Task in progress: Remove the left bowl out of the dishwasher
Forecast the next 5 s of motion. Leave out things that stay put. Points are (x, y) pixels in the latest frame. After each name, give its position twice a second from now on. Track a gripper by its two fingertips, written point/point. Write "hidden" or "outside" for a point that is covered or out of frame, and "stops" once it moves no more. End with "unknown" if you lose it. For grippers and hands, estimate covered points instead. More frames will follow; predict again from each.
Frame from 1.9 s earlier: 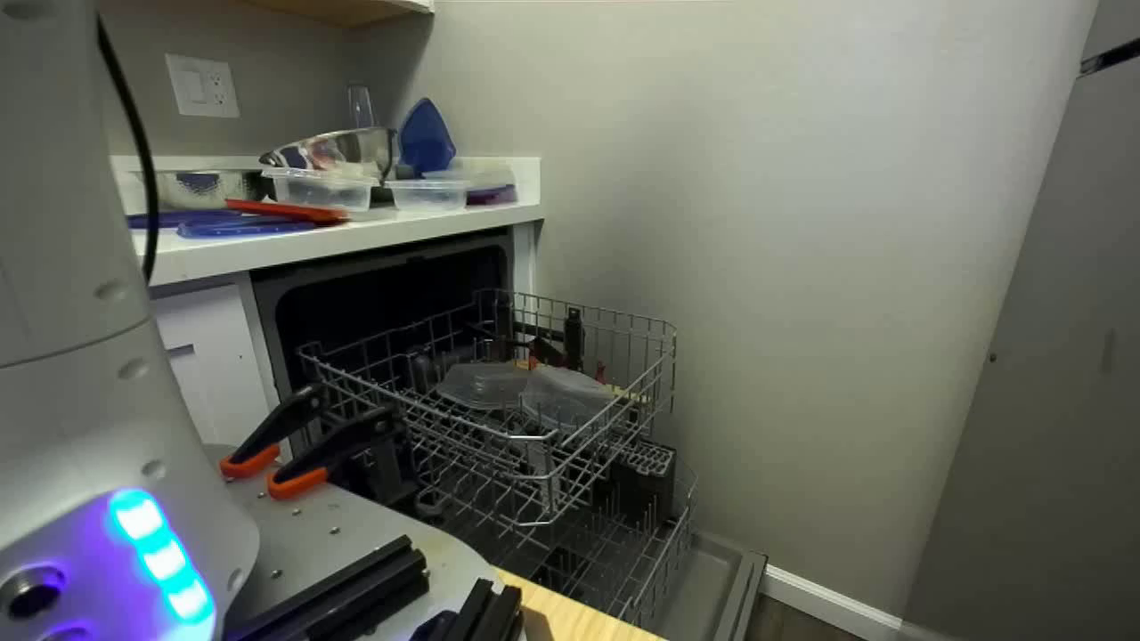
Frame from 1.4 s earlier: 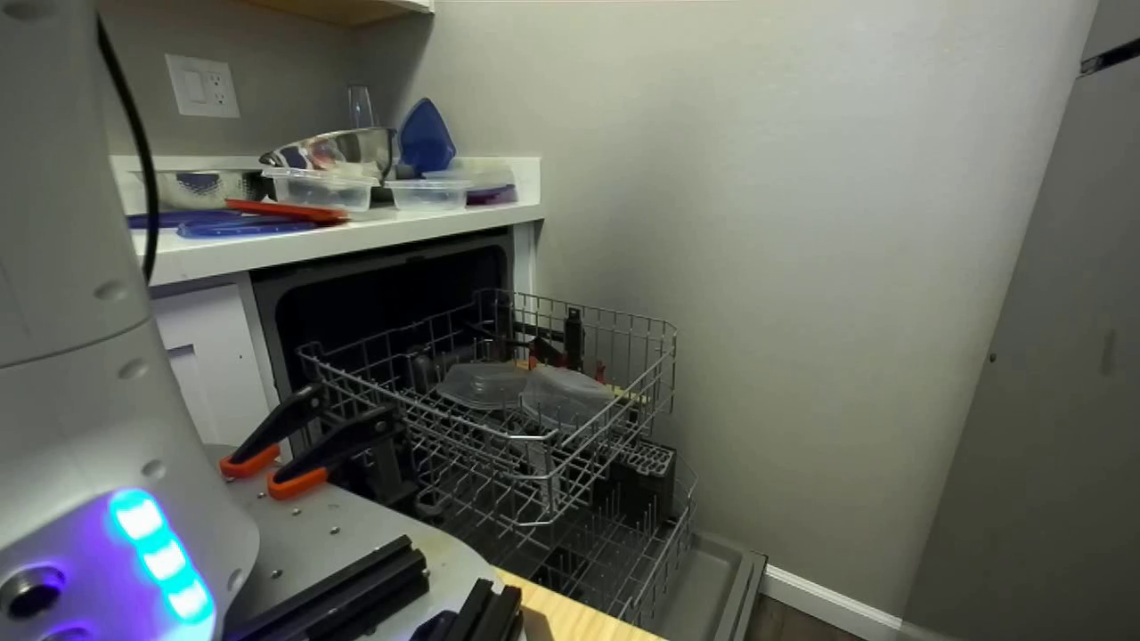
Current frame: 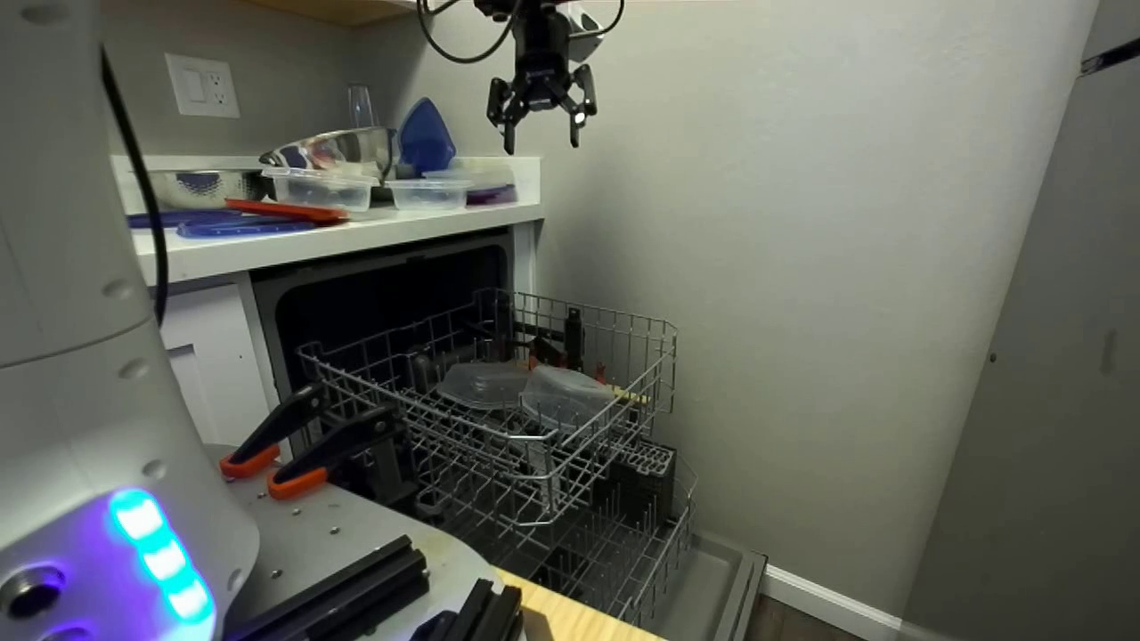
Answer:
gripper: (572, 142)/(513, 151) (584, 181)/(525, 188) (584, 188)/(525, 194) (577, 197)/(519, 204) (534, 240)/(477, 255) (496, 275)/(443, 296) (484, 295)/(436, 322) (489, 293)/(449, 328) (489, 297)/(450, 332) (498, 301)/(460, 335) (495, 304)/(455, 339)

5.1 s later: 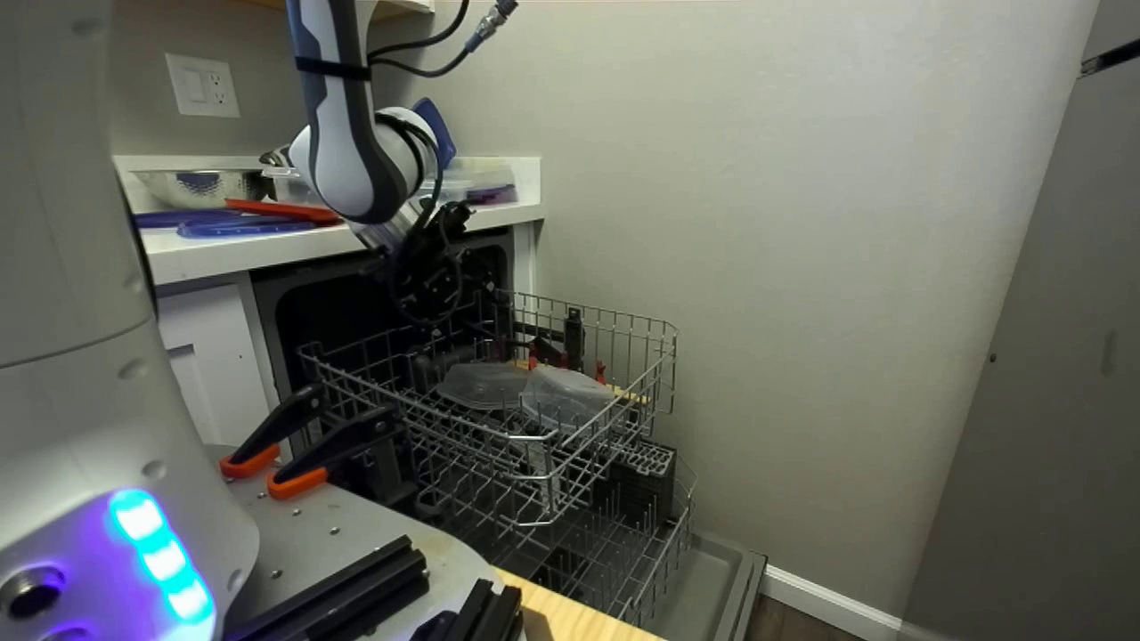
gripper: (495, 304)/(455, 339) (479, 314)/(442, 350) (476, 328)/(446, 367) (471, 348)/(444, 387) (462, 354)/(436, 395) (470, 357)/(444, 398) (484, 354)/(459, 395) (491, 358)/(467, 397) (481, 358)/(454, 396) (467, 362)/(438, 398) (461, 364)/(433, 402)

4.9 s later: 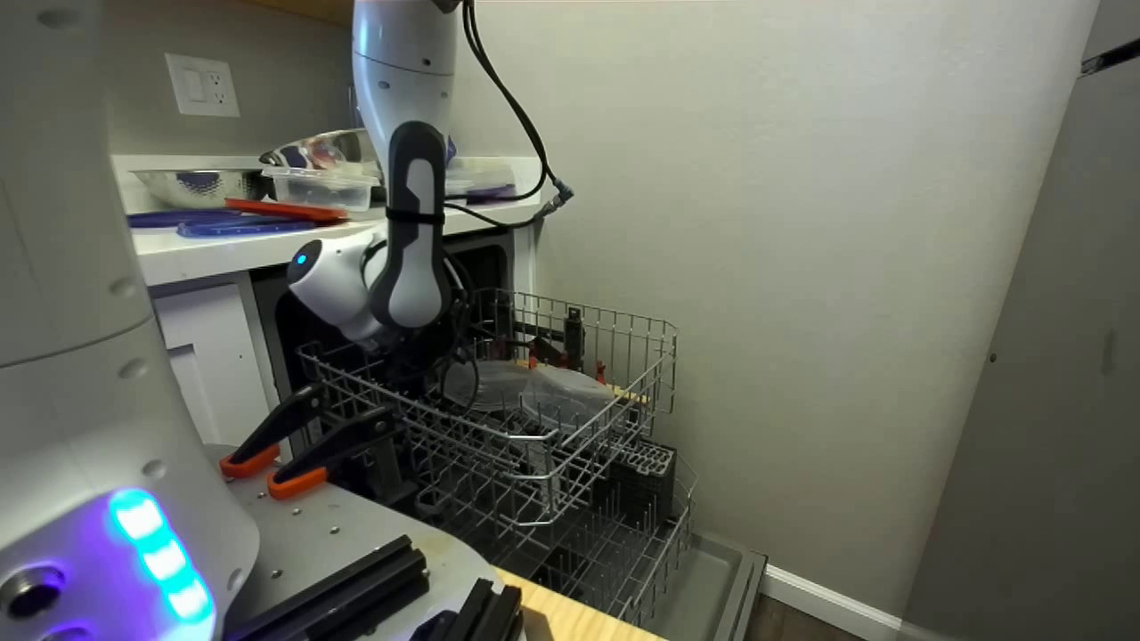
clear rectangular plastic container: (484, 385) (485, 385) (488, 385) (488, 381) (490, 375) (494, 366) (500, 357) (486, 378) stops
gripper: (461, 364)/(432, 401) (468, 364)/(444, 403) (474, 360)/(451, 401) (474, 349)/(455, 391) (470, 328)/(455, 372) (477, 308)/(465, 353) (503, 303)/(491, 348) (534, 308)/(520, 353) (525, 318)/(507, 361) (487, 328)/(461, 368) (481, 343)/(453, 382)

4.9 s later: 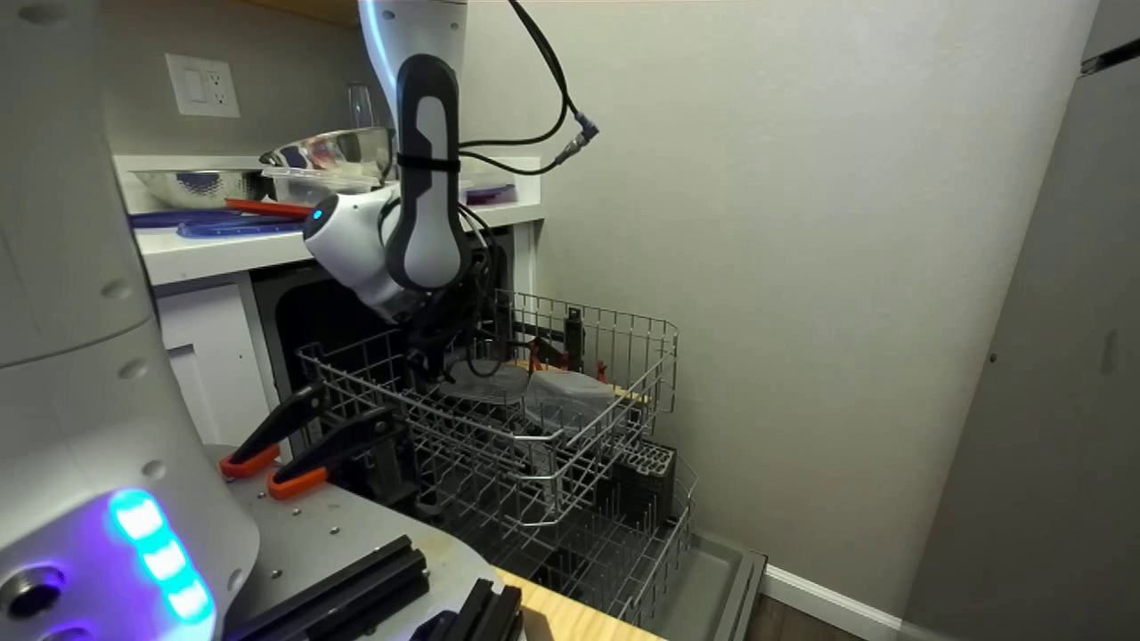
clear rectangular plastic container: (483, 383) (483, 383) (488, 381) (492, 377) (492, 371) (494, 365) (496, 364) (497, 359) (501, 351) (504, 343) (507, 336)
gripper: (481, 340)/(453, 379) (480, 362)/(452, 400) (484, 363)/(458, 401) (492, 358)/(472, 398) (493, 347)/(476, 388) (492, 328)/(479, 370) (493, 314)/(483, 356) (498, 311)/(493, 341) (501, 304)/(500, 314) (500, 290)/(499, 293) (500, 276)/(500, 278)

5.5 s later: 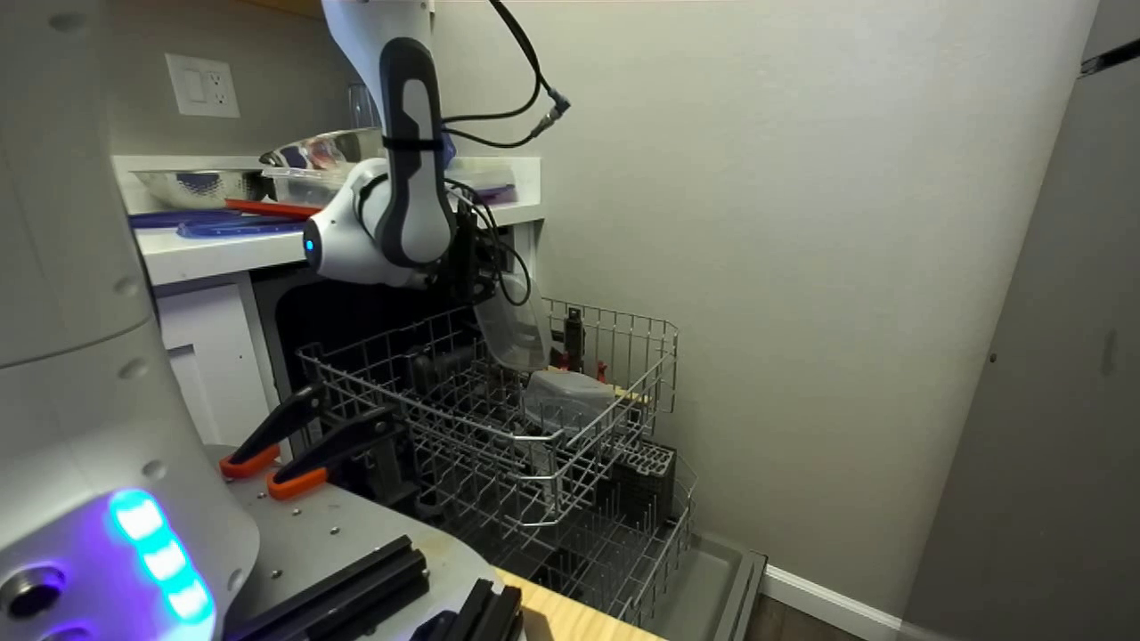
clear rectangular plastic container: (509, 328) (494, 311) (479, 294) (482, 262) (498, 259) (519, 270) (519, 284) (509, 287) (496, 282) (484, 277) (429, 229)
gripper: (505, 273)/(505, 276) (500, 261)/(499, 263) (487, 239)/(486, 242) (490, 199)/(489, 202) (525, 201)/(523, 203) (560, 219)/(558, 221) (567, 253)/(564, 255) (569, 257)/(566, 258) (569, 257)/(566, 258) (554, 252)/(551, 253) (480, 213)/(477, 213)

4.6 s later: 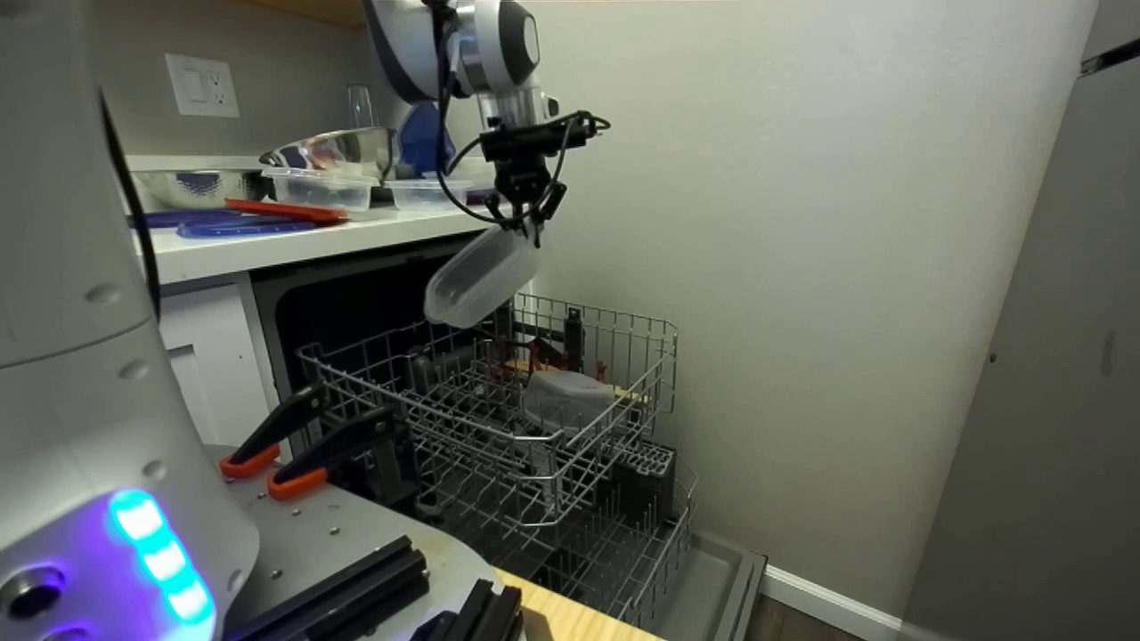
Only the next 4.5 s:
clear rectangular plastic container: (481, 276) (420, 217) (415, 162) (375, 129) (322, 119) (286, 94) (280, 105) (280, 125) (303, 136) (323, 142)
gripper: (535, 247)/(532, 248) (483, 208)/(480, 207) (486, 163)/(482, 161) (448, 142)/(445, 140) (392, 146)/(389, 144) (354, 130)/(351, 128) (337, 141)/(334, 139) (340, 156)/(337, 154) (363, 155)/(360, 154) (384, 154)/(381, 153)

